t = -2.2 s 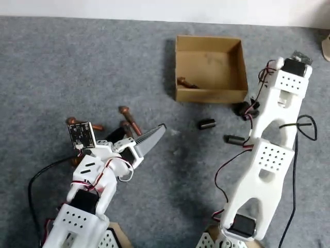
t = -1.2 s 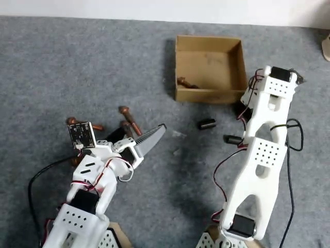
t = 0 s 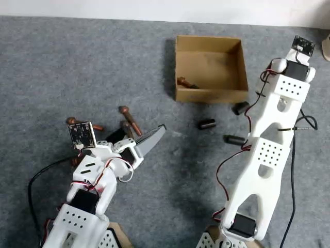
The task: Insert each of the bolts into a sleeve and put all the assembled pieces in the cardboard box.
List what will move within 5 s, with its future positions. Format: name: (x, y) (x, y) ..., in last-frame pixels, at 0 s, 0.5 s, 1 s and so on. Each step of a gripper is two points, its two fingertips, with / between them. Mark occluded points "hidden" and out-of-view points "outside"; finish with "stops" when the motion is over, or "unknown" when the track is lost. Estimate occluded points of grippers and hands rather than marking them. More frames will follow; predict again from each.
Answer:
left gripper: (123, 130)/(164, 126) (113, 154)/(159, 154) (108, 168)/(156, 170) (107, 172)/(155, 176) stops
right gripper: (261, 90)/(271, 94) (255, 85)/(265, 88) (239, 76)/(249, 78) (226, 76)/(236, 77) (220, 94)/(230, 94) (210, 122)/(220, 121) (207, 147)/(217, 146) (212, 169)/(222, 167) (216, 186)/(227, 184) (216, 189)/(226, 187) (214, 186)/(224, 184)

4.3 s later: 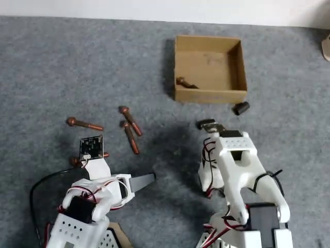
left gripper: (107, 172)/(155, 176) (107, 172)/(155, 176) (107, 172)/(156, 176) (107, 172)/(156, 176) (105, 172)/(153, 176) (102, 171)/(150, 175) (97, 170)/(144, 171) (97, 169)/(137, 169) (101, 164)/(137, 162) (106, 159)/(137, 155) (107, 154)/(134, 149)
right gripper: (217, 190)/(227, 189) (215, 187)/(225, 185) (212, 184)/(223, 182) (210, 181)/(220, 178) (209, 180)/(219, 178) (208, 180)/(219, 177) (209, 180)/(219, 177) (209, 179)/(219, 177) (207, 172)/(217, 170) (205, 165)/(215, 163) (204, 162)/(214, 161)

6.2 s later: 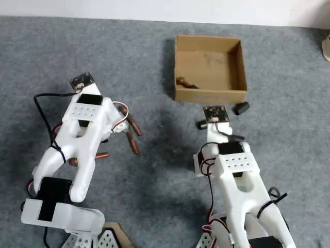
copper bolt: (130, 137) (130, 137) (130, 137) (130, 137) (130, 137) (131, 137) (133, 135) (132, 128) (137, 119) (143, 115) (149, 101)
black sleeve: hidden hidden hidden hidden hidden hidden hidden (209, 153) (209, 148) (208, 144) (197, 137)
left gripper: (104, 141)/(122, 133) (111, 139)/(129, 133) (117, 140)/(137, 134) (118, 139)/(137, 132) (118, 137)/(136, 130) (123, 139)/(138, 134) (128, 135)/(137, 132) (127, 128)/(135, 125) (131, 119)/(140, 116) (138, 113)/(146, 110) (145, 99)/(153, 97)
right gripper: (204, 164)/(214, 162) (204, 164)/(214, 162) (204, 164)/(214, 162) (204, 163)/(215, 162) (205, 163)/(215, 161) (205, 163)/(216, 161) (205, 162)/(215, 160) (204, 157)/(215, 156) (203, 152)/(216, 152) (202, 147)/(215, 148) (191, 141)/(204, 138)

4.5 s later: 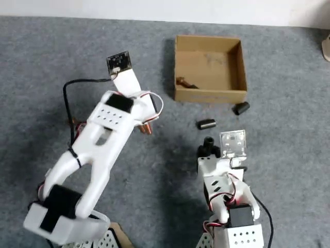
copper bolt: (143, 115) (149, 101) (171, 108) (181, 111) (181, 108) (182, 112) (183, 113) (183, 115) (181, 118) (178, 123) (177, 131)
black sleeve: (208, 144) (197, 137) (196, 139) (196, 139) (195, 139) (191, 140) (190, 141) (191, 141) (187, 143) (181, 146) (179, 148)
left gripper: (138, 113)/(146, 110) (145, 99)/(153, 97) (168, 105)/(176, 104) (178, 110)/(187, 110) (179, 107)/(188, 105) (180, 111)/(188, 109) (180, 112)/(188, 112) (179, 114)/(188, 113) (177, 118)/(186, 117) (174, 123)/(183, 123) (170, 130)/(185, 133)
right gripper: (202, 147)/(215, 148) (191, 141)/(204, 138) (190, 142)/(203, 139) (190, 142)/(203, 139) (190, 142)/(202, 139) (186, 144)/(198, 141) (185, 145)/(196, 141) (185, 145)/(197, 142) (182, 147)/(194, 143) (175, 150)/(187, 146) (173, 151)/(185, 147)

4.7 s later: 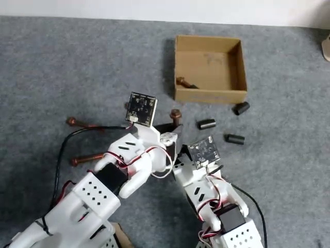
copper bolt: (176, 125) (178, 135) (180, 145) (189, 150) (197, 146) (213, 118) (228, 91) hidden hidden hidden hidden
black sleeve: (178, 147) (179, 149) (180, 151) (189, 154) (197, 150) hidden hidden hidden hidden hidden hidden
left gripper: (173, 126)/(182, 126) (168, 134)/(187, 137) (164, 142)/(192, 149) (131, 150)/(159, 151) (125, 158)/(145, 159) (123, 157)/(145, 158) stops
right gripper: (173, 151)/(185, 147) (174, 152)/(186, 148) (175, 153)/(187, 149) (183, 154)/(195, 151) (191, 150)/(204, 148) (207, 123)/(219, 122) (224, 96)/(235, 96) (227, 89)/(239, 89) (228, 86)/(240, 87) (229, 84)/(241, 85) (234, 79)/(248, 81)

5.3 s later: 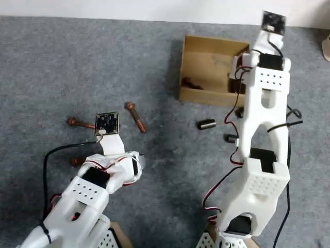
black sleeve: (234, 87) (234, 87) (235, 87) (235, 87) (235, 87) (235, 87) (236, 87) (235, 87) (234, 85) (234, 83) (234, 81)
right gripper: (237, 75)/(254, 78) (241, 82)/(257, 87) (245, 89)/(260, 97) (245, 98)/(260, 105) (245, 101)/(259, 108) (244, 104)/(258, 111) (243, 107)/(257, 115) (241, 109)/(254, 117) (239, 103)/(248, 115) (241, 100)/(247, 112) (241, 99)/(247, 112)

